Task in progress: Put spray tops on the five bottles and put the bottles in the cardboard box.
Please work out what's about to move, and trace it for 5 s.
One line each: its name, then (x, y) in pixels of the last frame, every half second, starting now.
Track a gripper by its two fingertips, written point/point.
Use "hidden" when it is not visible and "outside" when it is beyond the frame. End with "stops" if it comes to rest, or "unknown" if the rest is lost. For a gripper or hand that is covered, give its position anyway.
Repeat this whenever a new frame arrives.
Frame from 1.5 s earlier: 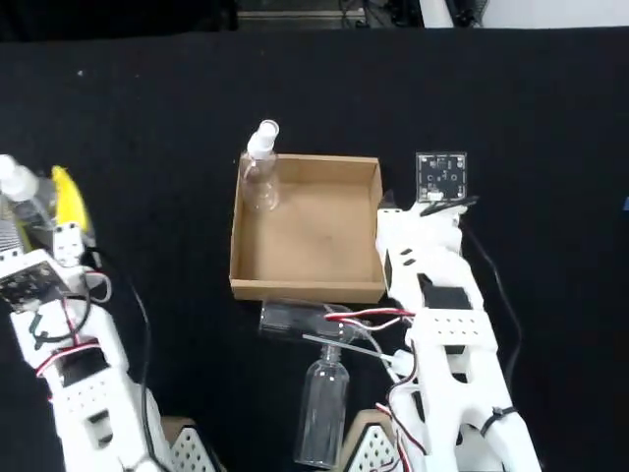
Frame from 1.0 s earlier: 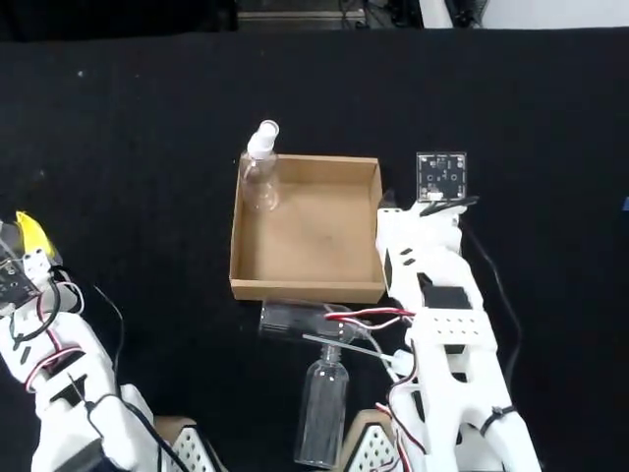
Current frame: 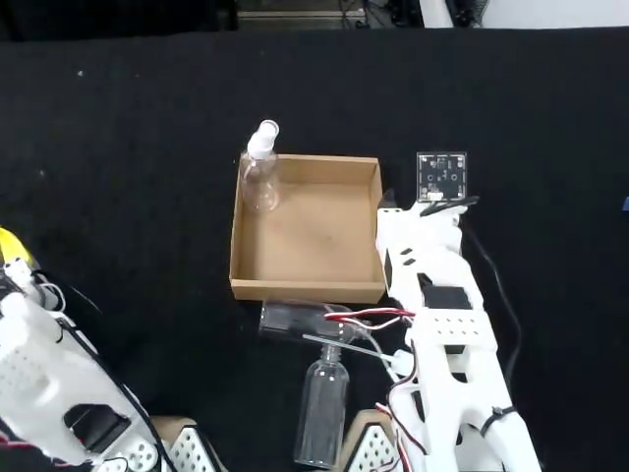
clear bottle with white spray top: hidden hidden hidden hidden hidden (0, 263) (0, 262) hidden hidden (135, 182) (202, 194)
left gripper: (0, 258)/(0, 227) (0, 261)/(0, 231) (0, 264)/(0, 234) (0, 261)/(3, 231) (0, 257)/(7, 227) (0, 257)/(8, 228) (0, 262)/(7, 235) (0, 256)/(0, 228) (52, 204)/(85, 184) (110, 165)/(169, 154) (182, 173)/(242, 175)

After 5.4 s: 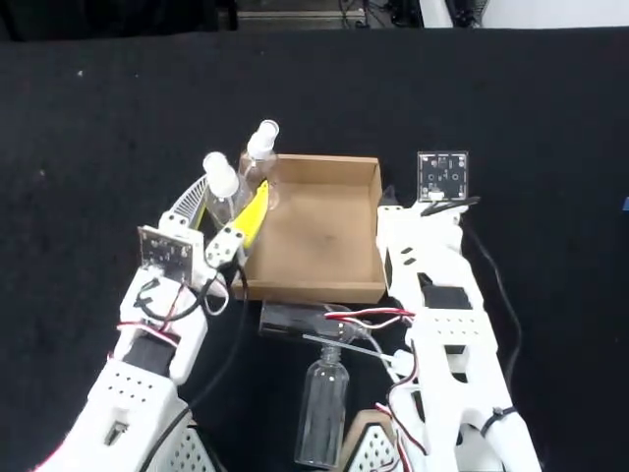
clear bottle with white spray top: (225, 197) (238, 190) (246, 194) (251, 204) (251, 205) (255, 211) (255, 224) stops
left gripper: (211, 171)/(266, 180) (225, 168)/(278, 176) (233, 171)/(284, 179) (237, 181)/(285, 189) (238, 184)/(287, 192) (241, 187)/(293, 199) (239, 185)/(295, 199) (233, 197)/(290, 210) (220, 227)/(250, 231) (154, 218)/(170, 217) (75, 199)/(84, 194)
right gripper: (391, 186)/(397, 191) (391, 186)/(397, 191) (391, 186)/(397, 191) (391, 186)/(397, 191) (391, 186)/(397, 191) (391, 186)/(397, 191) (391, 186)/(397, 191) (391, 186)/(397, 191) (392, 183)/(398, 188) (378, 191)/(393, 193) (361, 202)/(387, 201)

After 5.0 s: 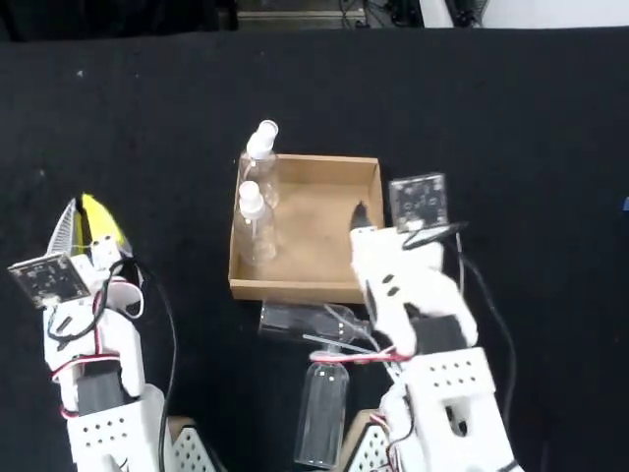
clear bottle with white spray top: (255, 226) (255, 226) (255, 226) (255, 226) (255, 226) (255, 226) (253, 227) (254, 220) (261, 208) stops
left gripper: (75, 199)/(84, 194) (82, 185)/(90, 182) (116, 211)/(124, 208) (117, 220)/(125, 216) stops
right gripper: (361, 202)/(387, 201) (297, 227)/(305, 224) (295, 258)/(304, 254) (268, 255)/(277, 252) (255, 250)/(263, 247) (245, 251)/(253, 248) (243, 260)/(250, 256) (241, 252)/(248, 248) (249, 235)/(256, 231) (251, 231)/(258, 227) (268, 238)/(276, 234)

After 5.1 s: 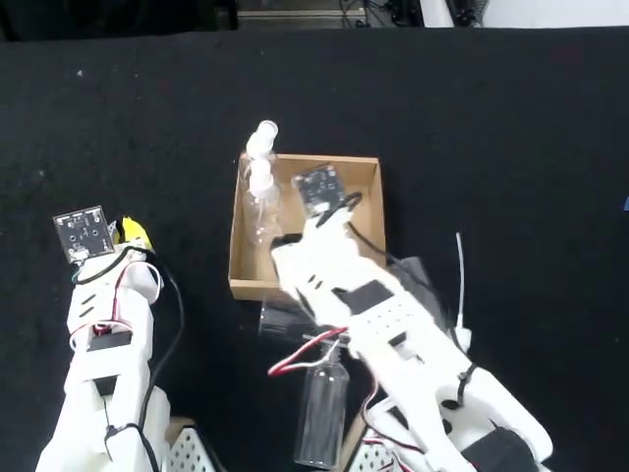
clear bottle with white spray top: (262, 206) (262, 206) (257, 204) (253, 203) (257, 206) (257, 206) (258, 206) (259, 206) (258, 206) (253, 207) (249, 208)
right gripper: (272, 240)/(280, 236) (277, 229)/(286, 225) (275, 222)/(284, 219) (273, 213)/(282, 210) (339, 201)/(347, 199) (362, 196)/(371, 193) (367, 199)/(377, 196) (373, 202)/(383, 200) (375, 203)/(385, 200) (372, 199)/(382, 196) (369, 195)/(379, 192)

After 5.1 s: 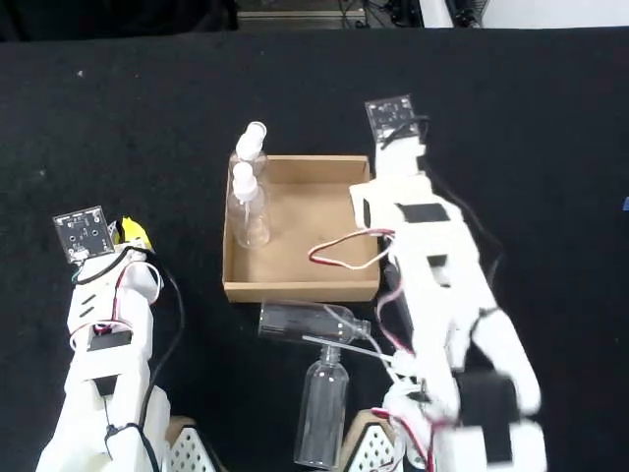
clear open bottle: (322, 407) (322, 407) (322, 407) (322, 407) (322, 407) (314, 411) (293, 416) (265, 399) (200, 350) (76, 308) (40, 315)
left gripper: (117, 220)/(125, 217) (156, 247)/(166, 248) (230, 294)/(238, 303) (324, 376)/(330, 390) (326, 386)/(356, 404) (294, 384)/(351, 409) (283, 395)/(323, 428) (264, 383)/(283, 417) (197, 335)/(213, 372) (71, 295)/(99, 333) (44, 301)/(70, 343)
right gripper: (369, 194)/(378, 191) (459, 212)/(469, 212) (555, 246)/(565, 250) (601, 271)/(611, 276) (604, 278)/(614, 283) (602, 280)/(611, 285) (600, 279)/(609, 284) (597, 278)/(606, 283) (568, 274)/(578, 278) (465, 269)/(475, 270) (407, 274)/(416, 271)

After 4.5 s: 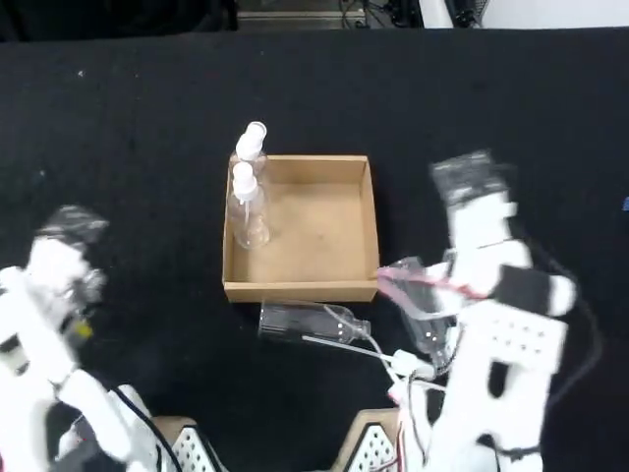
clear open bottle: (65, 308) (39, 315) (19, 320) (23, 323) (30, 329) (34, 335) (44, 315) (79, 298) (104, 280) (110, 255) (119, 249)
left gripper: (61, 295)/(89, 332) (43, 301)/(69, 344) (29, 305)/(54, 351) (33, 307)/(60, 351) (45, 314)/(75, 356) (49, 322)/(78, 363) (54, 300)/(85, 339) (69, 278)/(112, 288) (80, 264)/(124, 247) (84, 240)/(125, 218) (93, 232)/(133, 212)
right gripper: (455, 269)/(465, 269) (403, 274)/(413, 271) (366, 277)/(374, 272) (366, 277)/(374, 272) (366, 277)/(374, 272) (366, 277)/(374, 272) (366, 277)/(374, 272) (380, 277)/(389, 272) (428, 281)/(440, 278) (452, 314)/(476, 313) (461, 337)/(484, 332)

